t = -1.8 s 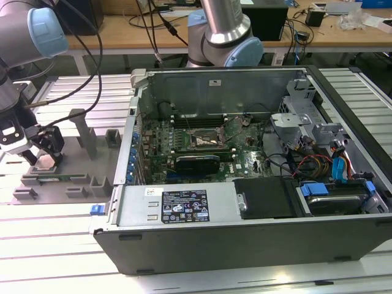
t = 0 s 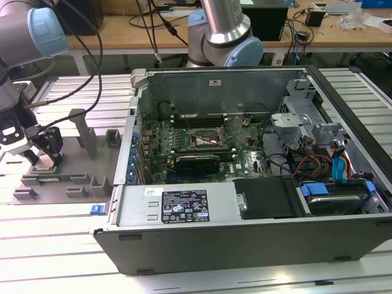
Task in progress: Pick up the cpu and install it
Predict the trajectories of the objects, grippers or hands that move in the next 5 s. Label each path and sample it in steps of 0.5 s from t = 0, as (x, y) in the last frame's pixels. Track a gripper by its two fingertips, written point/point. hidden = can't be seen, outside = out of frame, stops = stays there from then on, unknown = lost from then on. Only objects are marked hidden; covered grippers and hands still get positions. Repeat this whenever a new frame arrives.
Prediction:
square silver CPU: (44, 164) (43, 162) (43, 161) (42, 160) (41, 158) (40, 156) (38, 154) (36, 151) (33, 147) (30, 141) (26, 135)
gripper: (60, 164)/(40, 166) (60, 164)/(40, 166) (59, 165)/(41, 166) (58, 163)/(39, 164) (56, 160)/(37, 161) (54, 158)/(36, 160) (53, 156)/(34, 158) (52, 154)/(33, 155) (49, 150)/(30, 151) (46, 144)/(26, 146) (42, 138)/(21, 139)

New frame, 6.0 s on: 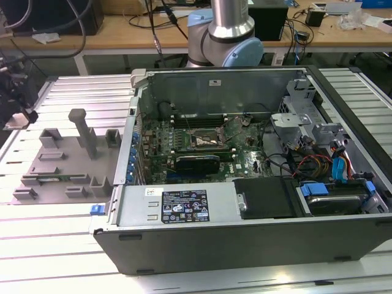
square silver CPU: (17, 122) (12, 114) (7, 106) (2, 97) (0, 89) hidden hidden hidden hidden (11, 69) (28, 68)
gripper: (34, 125)/(13, 126) (30, 118)/(8, 120) (27, 111)/(4, 113) (21, 102)/outside (17, 95)/outside (12, 86)/outside (6, 76)/outside (6, 75)/outside (16, 75)/outside (31, 75)/(5, 76) (45, 74)/(20, 76)

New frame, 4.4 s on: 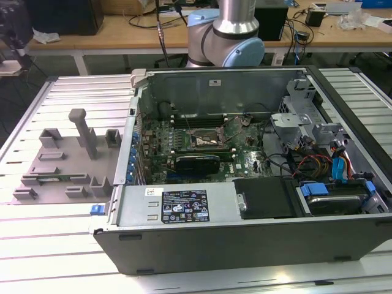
square silver CPU: (8, 69) (24, 68) (40, 68) (53, 67) (70, 67) (86, 67) (102, 67) (117, 67) (133, 69) (150, 70) (166, 71)
gripper: (28, 75)/(3, 76) (40, 74)/(15, 76) (61, 74)/(36, 76) (73, 74)/(48, 75) (85, 74)/(60, 75) (104, 73)/(79, 75) (118, 74)/(93, 75) (134, 74)/(109, 76) (152, 75)/(128, 77) (169, 76)/(144, 77) (182, 77)/(157, 78)

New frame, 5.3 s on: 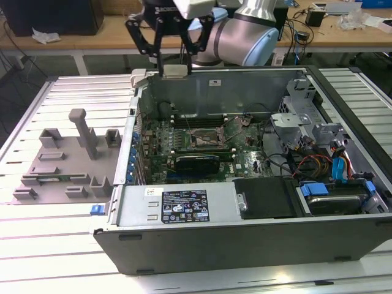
square silver CPU: (175, 72) (182, 74) (189, 77) (195, 81) (202, 85) (206, 90) (206, 95) (207, 101) (207, 105) (206, 109) (206, 113)
gripper: (189, 78)/(165, 80) (198, 80)/(175, 81) (201, 83)/(178, 85) (207, 87)/(184, 88) (216, 91)/(193, 92) (219, 95)/(197, 96) (219, 100)/(197, 101) (219, 104)/(197, 105) (218, 109)/(197, 110) (217, 113)/(197, 114) (217, 116)/(197, 118)

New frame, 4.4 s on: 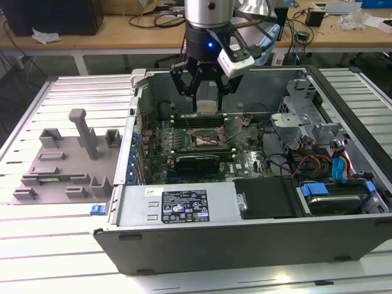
square silver CPU: (206, 108) (206, 112) (207, 114) (207, 116) (207, 119) (207, 121) (207, 123) (206, 126) stops
gripper: (218, 112)/(197, 113) (217, 116)/(197, 117) (217, 119)/(197, 120) (217, 119)/(198, 121) (216, 122)/(197, 123) (216, 125)/(197, 127) (216, 127)/(197, 129) stops

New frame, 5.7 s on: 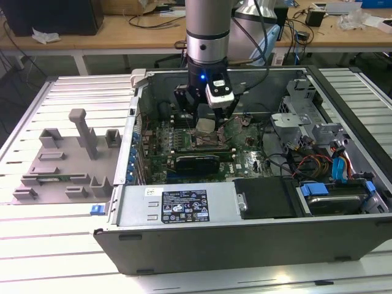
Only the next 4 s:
gripper: (216, 130)/(198, 127) (216, 131)/(198, 127) (215, 132)/(199, 126) (215, 133)/(199, 126) (214, 134)/(199, 126) (213, 134)/(200, 125) (212, 135)/(201, 125) stops

